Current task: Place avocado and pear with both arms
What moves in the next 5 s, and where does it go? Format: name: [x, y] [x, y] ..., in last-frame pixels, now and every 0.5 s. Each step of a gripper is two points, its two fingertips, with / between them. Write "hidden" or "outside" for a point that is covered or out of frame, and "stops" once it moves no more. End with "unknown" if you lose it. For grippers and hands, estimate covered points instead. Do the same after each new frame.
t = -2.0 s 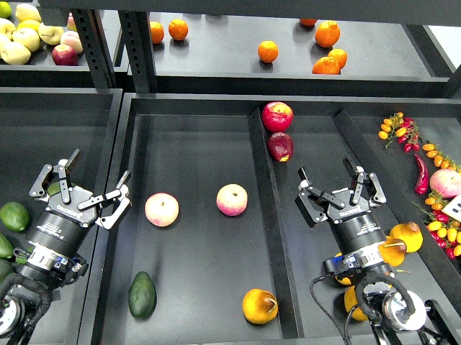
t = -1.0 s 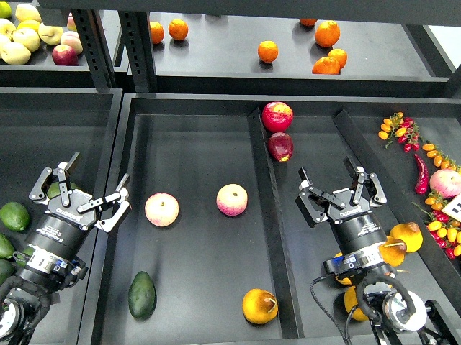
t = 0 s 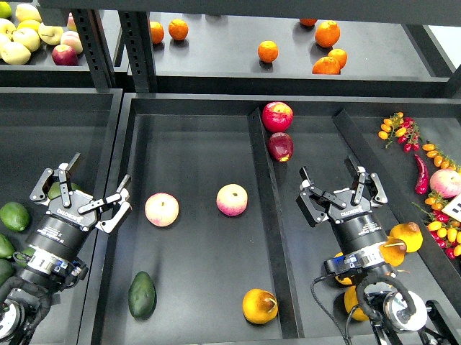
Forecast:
robot's left gripper: [92, 159]/[135, 181] [120, 151]/[161, 179] [202, 147]/[224, 194] [196, 201]/[190, 246] [201, 246]/[168, 272] [176, 294]/[135, 305] [181, 278]/[140, 284] [173, 276]/[133, 281] [161, 288]/[121, 294] [154, 291]/[114, 298] [157, 293]/[117, 300]
robot's right gripper: [346, 164]/[306, 172] [345, 164]/[306, 172] [347, 164]/[307, 172] [380, 156]/[338, 159] [388, 150]/[346, 152] [409, 142]/[366, 142] [410, 139]/[367, 139] stops

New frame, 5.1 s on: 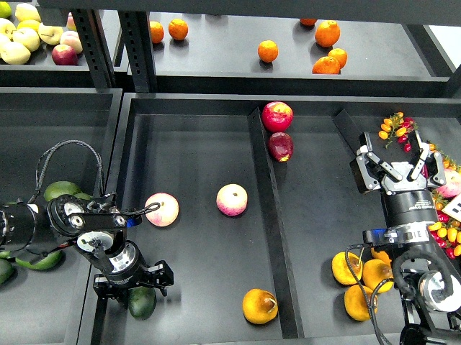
dark green avocado: [142, 296] [142, 296] [144, 292] [146, 279] [149, 266] [122, 230] [69, 209] [36, 210] [38, 216] [49, 228] [57, 233]
robot's left gripper: [155, 293]/[116, 301] [152, 289]/[118, 296] [149, 290]/[123, 296] [149, 287]/[133, 291] [146, 259]/[132, 263] [114, 217]/[100, 223] [53, 197]/[39, 205] [31, 203]/[15, 212] [30, 207]/[15, 216] [42, 223]/[26, 233] [57, 224]/[31, 240]
robot's right gripper: [409, 138]/[366, 138] [409, 138]/[366, 138] [409, 138]/[365, 138] [408, 138]/[365, 138] [409, 138]/[365, 138] [407, 138]/[364, 138] [407, 137]/[364, 137] [408, 128]/[364, 128] stops

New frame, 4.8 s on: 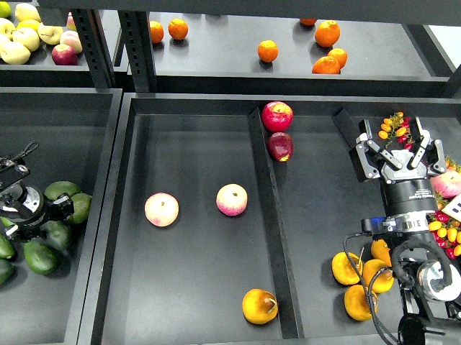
robot's left gripper: [55, 226]/[34, 239] [55, 219]/[21, 239] [33, 148]/[8, 177] [10, 144]/[9, 184] [23, 130]/[54, 164] [33, 151]/[73, 169] [57, 155]/[97, 172] [70, 155]/[111, 171] [83, 164]/[124, 182] [88, 165]/[129, 184] [94, 171]/[134, 190]
robot's right gripper: [409, 125]/[365, 125] [408, 125]/[364, 126] [376, 132]/[334, 137] [350, 157]/[311, 171] [337, 178]/[305, 206] [308, 211]/[284, 248] [285, 247]/[276, 291] [298, 256]/[295, 301] [290, 287]/[294, 333] [284, 289]/[287, 333] [272, 280]/[274, 323]

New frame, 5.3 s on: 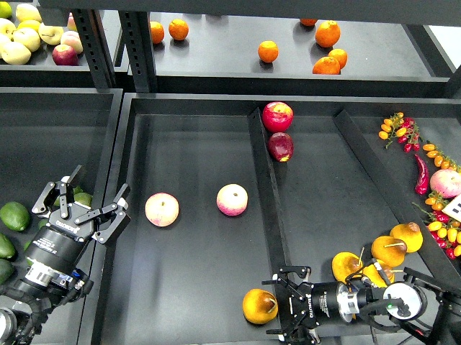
yellow pear: [260, 306] [260, 306] [260, 306] [259, 305] [259, 302] [260, 298] [259, 298] [259, 298] [257, 294] [250, 278] [268, 257]
robot's left gripper: [94, 171]/[135, 190] [95, 172]/[136, 192] [96, 173]/[136, 193] [96, 174]/[137, 194] [96, 176]/[136, 196] [96, 176]/[136, 195] [97, 177]/[137, 196] [99, 178]/[139, 198] stops
robot's right gripper: [270, 277]/[271, 319] [263, 276]/[263, 317] [260, 275]/[260, 311] [257, 280]/[256, 307] [255, 285]/[255, 300] [253, 277]/[252, 299] [255, 275]/[255, 313] [263, 279]/[263, 311] [262, 281]/[261, 299] [255, 266]/[253, 283] [277, 240]/[273, 257]

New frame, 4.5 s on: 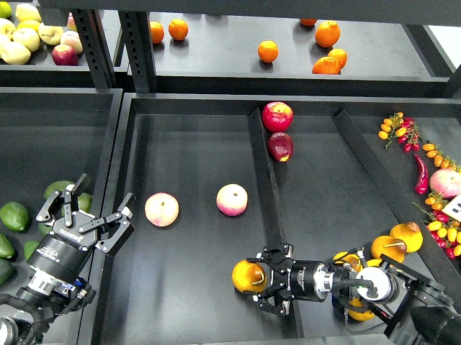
yellow pear: [249, 277] [268, 257] [307, 275] [336, 294] [334, 295] [329, 295] [327, 295] [325, 295] stops
robot's left gripper: [99, 179]/[139, 199] [102, 180]/[141, 201] [105, 182]/[145, 202] [106, 182]/[145, 203] [106, 182]/[146, 203] [107, 182]/[146, 204] [110, 183]/[149, 205] [112, 184]/[151, 206] [112, 184]/[151, 206] [115, 186]/[154, 209] [109, 174]/[147, 196]
robot's right gripper: [254, 265]/[252, 281] [279, 240]/[276, 256] [326, 267]/[323, 284] [343, 281]/[340, 298] [338, 283]/[335, 300] [336, 282]/[332, 303] [336, 274]/[330, 302] [338, 269]/[330, 303] [336, 211]/[319, 242] [318, 142]/[286, 160] [332, 131]/[297, 147]

